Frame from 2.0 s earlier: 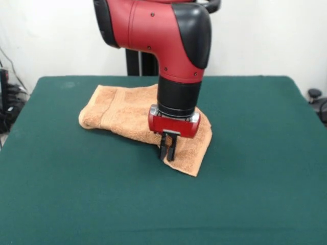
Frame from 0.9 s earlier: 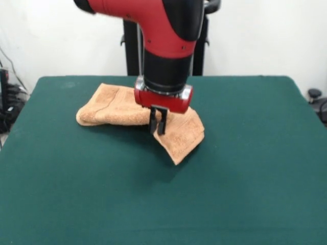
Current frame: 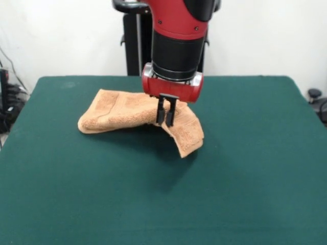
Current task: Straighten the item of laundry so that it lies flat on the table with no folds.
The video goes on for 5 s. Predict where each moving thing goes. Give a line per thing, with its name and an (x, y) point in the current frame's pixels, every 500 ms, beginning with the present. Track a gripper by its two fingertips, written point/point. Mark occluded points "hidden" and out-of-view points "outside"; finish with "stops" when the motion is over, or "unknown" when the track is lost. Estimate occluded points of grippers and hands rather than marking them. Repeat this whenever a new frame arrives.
orange towel: (145, 115) (147, 118) (155, 129) (155, 129) (155, 129) (155, 129) (155, 130) (147, 135) (124, 136) (115, 135) (113, 130)
gripper: (165, 124)/(165, 124) (170, 136)/(170, 136) (182, 171)/(182, 171) (182, 172)/(182, 172) (181, 172)/(181, 172) (181, 172)/(181, 172) (179, 173)/(179, 173) (154, 178)/(154, 178) (99, 172)/(99, 172) (75, 167)/(75, 167) (79, 164)/(79, 164)

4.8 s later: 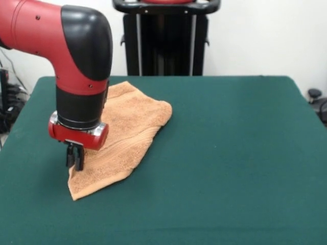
orange towel: (113, 134) (112, 123) (107, 113) (89, 105) (86, 105) (88, 117) (98, 149) (103, 162) stops
gripper: (76, 168)/(76, 168) (81, 140)/(81, 140) (83, 86)/(83, 86) (75, 56)/(75, 56) (76, 46)/(76, 46) (80, 68)/(80, 68) (85, 142)/(85, 142) (106, 168)/(106, 168) (104, 172)/(104, 172) (103, 173)/(103, 173) (105, 175)/(101, 174)

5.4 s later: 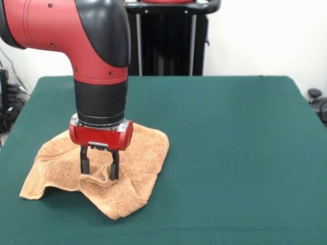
gripper: (113, 178)/(92, 175) (114, 178)/(93, 175) (115, 163)/(93, 160) (106, 121)/(82, 116) (110, 115)/(86, 111) (141, 131)/(117, 127) (154, 151)/(131, 148) (135, 151)/(113, 148) (97, 139)/(77, 135) (96, 136)/(76, 132) (120, 146)/(100, 143)

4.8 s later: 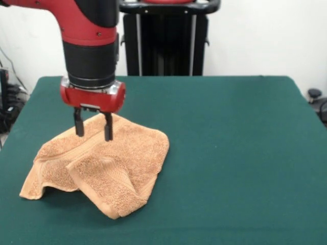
gripper: (109, 139)/(88, 136) (134, 157)/(114, 155) (136, 165)/(117, 163) (136, 162)/(118, 159) (134, 143)/(117, 141) (138, 125)/(121, 122) (139, 125)/(123, 122) (137, 134)/(120, 131) stops

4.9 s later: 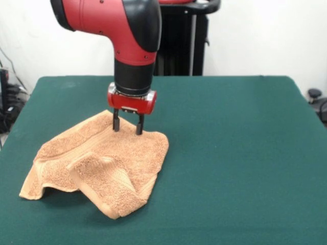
orange towel: (103, 162) (103, 162) (103, 162) (104, 161) (106, 160) (110, 159) (117, 159) (125, 157) (133, 156) stops
gripper: (137, 133)/(121, 130) (138, 133)/(121, 129) (139, 133)/(123, 128) (140, 132)/(125, 127) (149, 132)/(134, 126) (156, 132)/(142, 126) (164, 134)/(151, 127) (178, 137)/(165, 130) (196, 139)/(183, 132) (195, 137)/(182, 131) (183, 123)/(169, 117)

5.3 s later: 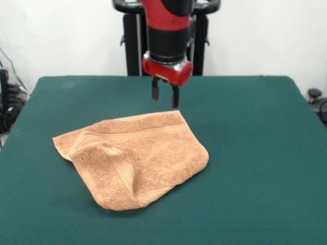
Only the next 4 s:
gripper: (172, 105)/(158, 99) (147, 103)/(133, 97) (95, 118)/(82, 111) (58, 128)/(46, 120) (59, 135)/(46, 127) (59, 131)/(47, 124) (51, 126)/(39, 118) (46, 122)/(33, 114) (60, 126)/(46, 118)

